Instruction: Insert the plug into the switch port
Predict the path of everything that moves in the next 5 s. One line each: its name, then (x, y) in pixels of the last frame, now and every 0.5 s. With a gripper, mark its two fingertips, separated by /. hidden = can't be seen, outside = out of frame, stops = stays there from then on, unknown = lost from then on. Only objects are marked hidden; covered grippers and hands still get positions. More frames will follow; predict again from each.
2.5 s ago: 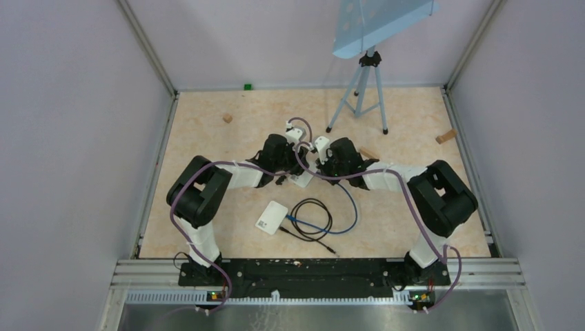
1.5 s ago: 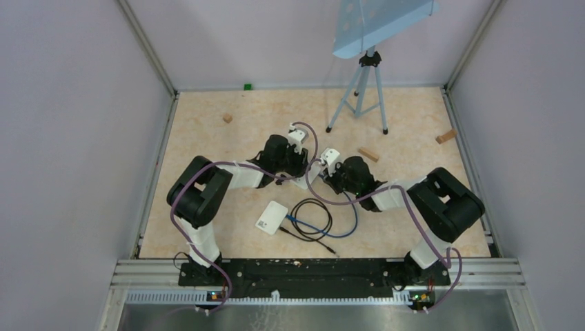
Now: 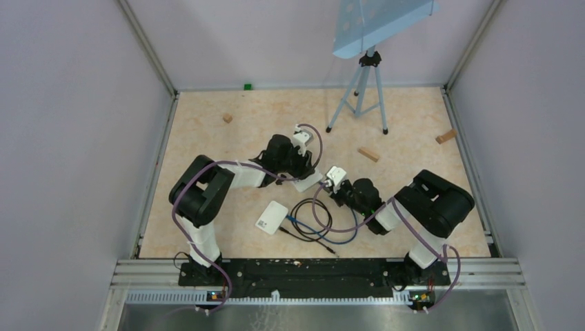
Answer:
robot's left gripper: (308, 167)/(314, 172) (304, 168)/(314, 174) (294, 169)/(306, 173) (297, 171)/(307, 175) stops

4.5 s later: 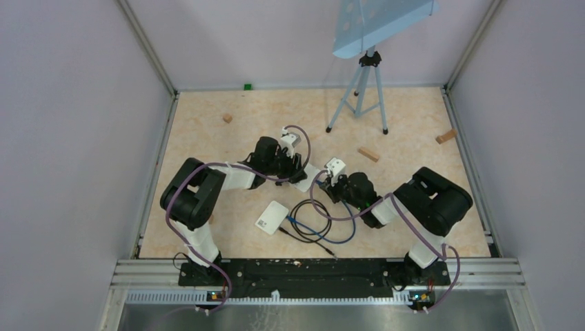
black ethernet cable: (309, 226) (309, 226) (309, 226) (309, 226) (309, 226) (309, 226) (309, 226) (311, 220) (315, 213) (318, 208) (319, 205)
robot's left gripper: (299, 172)/(307, 176) (300, 171)/(308, 176) (303, 169)/(310, 174) (303, 169)/(311, 174) (299, 165)/(310, 170) (267, 149)/(289, 151) (259, 172)/(279, 174) (258, 177)/(277, 182) (263, 177)/(282, 182) (289, 180)/(302, 189) (305, 187)/(316, 198)
robot's right gripper: (321, 184)/(321, 183) (320, 183)/(321, 182) (320, 181)/(320, 180) (320, 180)/(321, 179) (323, 185)/(325, 183) (320, 178)/(332, 170) (311, 211)/(321, 203) (313, 206)/(317, 202) (333, 193)/(333, 192) (350, 187)/(351, 187) (355, 187)/(355, 187)

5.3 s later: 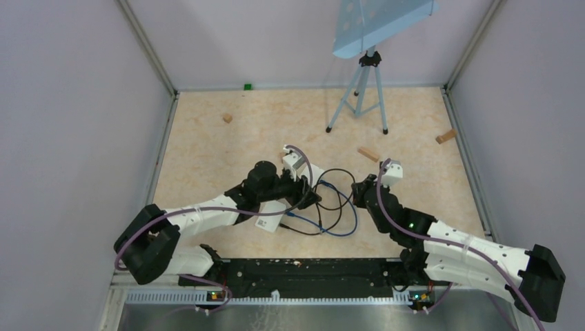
black ethernet cable: (320, 204) (319, 206) (318, 209) (317, 211) (318, 210) (320, 210) (320, 217) stops
robot's left gripper: (313, 190)/(321, 198) (325, 187)/(325, 187) (324, 175)/(324, 175) (311, 186)/(311, 186) (305, 166)/(308, 196) (279, 161)/(295, 192) (282, 185)/(289, 220) (281, 197)/(285, 227) (290, 212)/(291, 224) (290, 214)/(291, 223) (290, 204)/(291, 206)
robot's right gripper: (354, 184)/(355, 184) (355, 184)/(359, 185) (350, 184)/(361, 180) (318, 187)/(327, 170) (317, 184)/(318, 183) (343, 191)/(344, 190) (348, 215)/(348, 213) (355, 220)/(355, 218) (353, 222)/(354, 221) (352, 222)/(352, 221) (346, 219)/(349, 209)

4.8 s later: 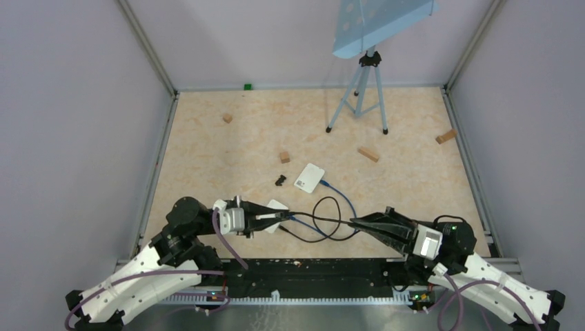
black ethernet cable: (321, 219) (318, 218) (316, 218) (315, 210) (314, 204) (313, 204) (312, 206) (313, 209) (315, 215) stops
robot's left gripper: (290, 213)/(290, 216) (294, 200)/(295, 202) (304, 211)/(305, 212) (295, 214)/(295, 213) (287, 202)/(287, 200) (285, 202)/(285, 201) (285, 202)/(285, 200) (244, 174)/(252, 177) (281, 178)/(290, 213) (300, 189)/(300, 217) (303, 199)/(302, 214)
robot's right gripper: (350, 222)/(350, 220) (345, 216)/(349, 201) (319, 210)/(320, 198) (309, 210)/(309, 199) (295, 210)/(294, 199) (286, 200)/(287, 190) (281, 196)/(281, 195) (300, 190)/(300, 188) (304, 188)/(304, 187) (301, 209)/(301, 207) (303, 209)/(303, 207)

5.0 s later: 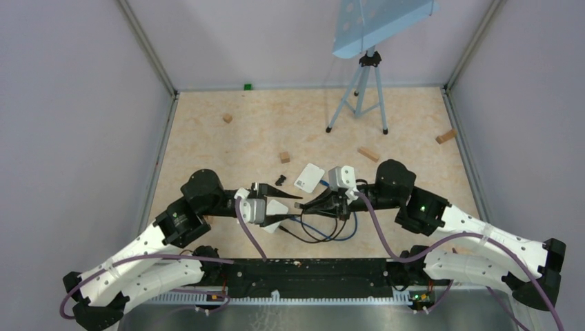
black ethernet cable: (316, 219) (316, 219) (314, 218) (314, 218) (314, 218) (324, 225) (331, 230) (330, 229) stops
robot's left gripper: (303, 199)/(302, 214) (303, 206)/(303, 209) (300, 207)/(300, 207) (298, 207)/(298, 207) (299, 207)/(299, 207) (277, 159)/(296, 174) (273, 162)/(291, 166) (287, 171)/(299, 174) (296, 171)/(305, 173) (300, 176)/(308, 177) (303, 176)/(311, 178)
robot's right gripper: (303, 209)/(303, 207) (303, 208)/(303, 207) (307, 218)/(307, 200) (302, 212)/(302, 197) (302, 207)/(302, 205) (315, 177)/(316, 176) (328, 194)/(328, 193) stops

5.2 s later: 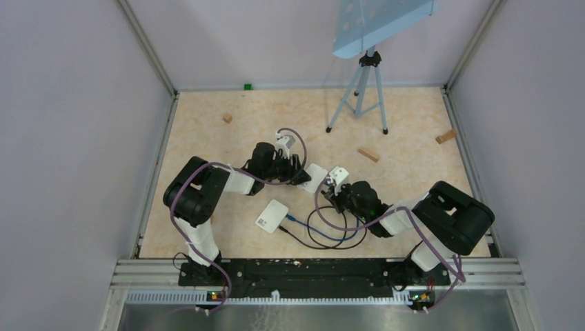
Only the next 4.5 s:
robot's left gripper: (303, 176)/(311, 178) (304, 175)/(311, 177) (304, 175)/(311, 177) (305, 176)/(312, 177) (305, 176)/(312, 177) (306, 176)/(313, 178) (306, 176)/(314, 179) (306, 176)/(314, 178) (306, 174)/(316, 177) (287, 161)/(306, 162)

